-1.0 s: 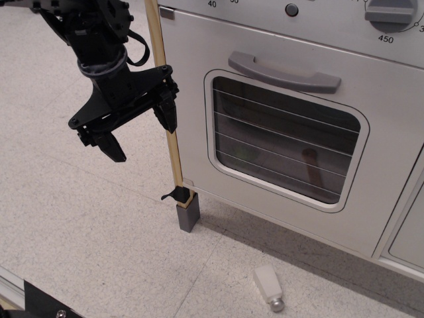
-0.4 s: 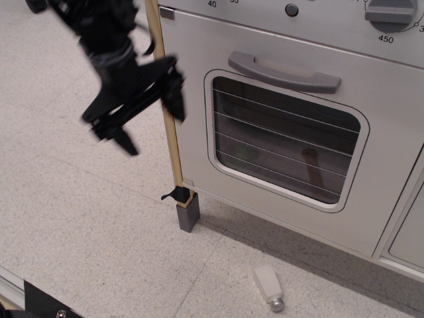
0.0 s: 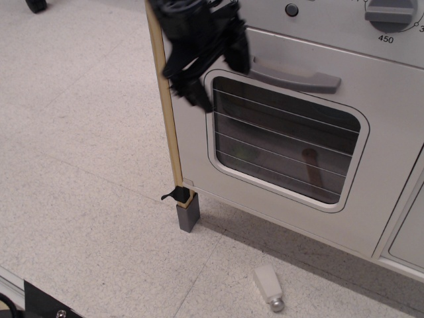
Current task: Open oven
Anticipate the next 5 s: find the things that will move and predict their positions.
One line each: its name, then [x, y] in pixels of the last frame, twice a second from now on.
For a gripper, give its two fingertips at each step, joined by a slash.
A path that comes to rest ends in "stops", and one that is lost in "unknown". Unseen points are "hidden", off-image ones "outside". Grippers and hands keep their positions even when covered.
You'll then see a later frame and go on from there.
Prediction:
white oven door with window: [285, 133] [285, 133] [285, 133] [283, 140] [274, 163] [254, 186] [237, 195] [244, 193] [245, 192] [245, 192] [212, 201]
black robot gripper: [211, 112]/[246, 74] [248, 113]/[276, 76] [270, 116]/[293, 76] [260, 125]/[287, 83] [226, 141]/[261, 100] [178, 145]/[226, 111] [142, 130]/[194, 104] [156, 99]/[202, 61] [237, 114]/[284, 74] [217, 143]/[269, 110] [164, 156]/[226, 129]

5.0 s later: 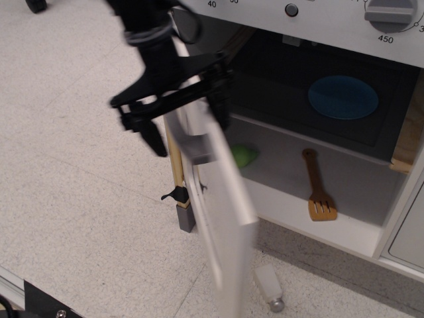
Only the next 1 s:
white oven door with window: [212, 201] [147, 202] [115, 199]
black robot gripper: [164, 156]/[226, 129] [94, 146]/[155, 131] [58, 136]/[119, 127]

